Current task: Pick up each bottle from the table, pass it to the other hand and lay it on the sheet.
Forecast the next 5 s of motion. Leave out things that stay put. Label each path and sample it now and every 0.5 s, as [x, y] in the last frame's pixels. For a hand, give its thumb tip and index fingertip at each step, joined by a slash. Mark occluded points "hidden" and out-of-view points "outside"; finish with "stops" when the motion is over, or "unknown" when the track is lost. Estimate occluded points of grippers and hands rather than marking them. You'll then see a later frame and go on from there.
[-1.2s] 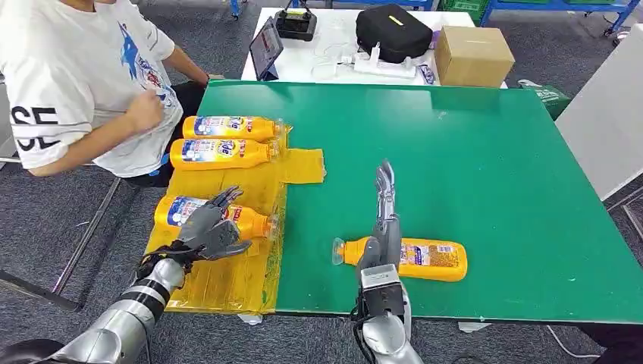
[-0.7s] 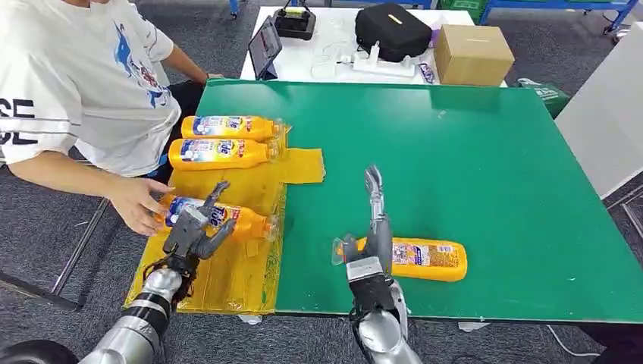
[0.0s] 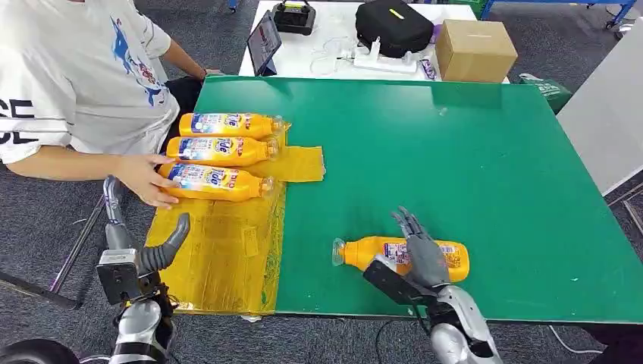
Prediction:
orange detergent bottle: [402, 258] [402, 257] [404, 248] [403, 225] [399, 221] [371, 224] [336, 227] [302, 231] [274, 240] [265, 247] [268, 251]
left robot hand: [185, 214]/[110, 179] [201, 216]/[131, 175] [218, 214]/[154, 169] [230, 212]/[171, 168] [234, 213]/[177, 168] [248, 224]/[198, 180] [263, 239]/[224, 195] [279, 253]/[249, 210] [280, 257]/[267, 202] [279, 260]/[271, 201] [281, 262]/[267, 209]
right robot hand: [381, 259]/[395, 214] [406, 262]/[421, 223] [419, 258]/[435, 221] [413, 245]/[431, 214] [408, 242]/[424, 216] [382, 251]/[398, 220] [351, 262]/[367, 223] [320, 274]/[337, 227] [294, 284]/[310, 233] [284, 287]/[298, 236] [283, 287]/[295, 236]
human hand on the left: [175, 160]/[182, 186] [168, 112]/[174, 123] [179, 121]/[182, 133] stops

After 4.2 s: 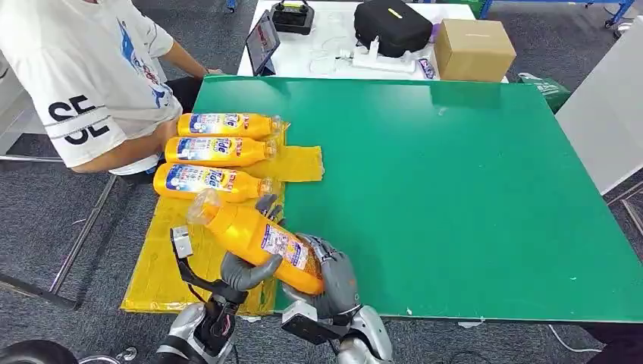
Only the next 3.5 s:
orange detergent bottle: [263, 244] [266, 248] [269, 252] [259, 245] [230, 221] [223, 219] [221, 223] [219, 227]
left robot hand: [278, 258]/[273, 197] [280, 260]/[269, 204] [282, 262]/[266, 212] [275, 251]/[252, 209] [253, 219]/[224, 190] [246, 221]/[228, 195] [244, 233]/[240, 205] [242, 244]/[253, 216]
right robot hand: [284, 288]/[299, 236] [284, 287]/[297, 236] [283, 287]/[294, 236] [292, 280]/[301, 226] [316, 264]/[321, 202] [353, 240]/[361, 189] [394, 213]/[406, 179] [435, 187]/[450, 169]

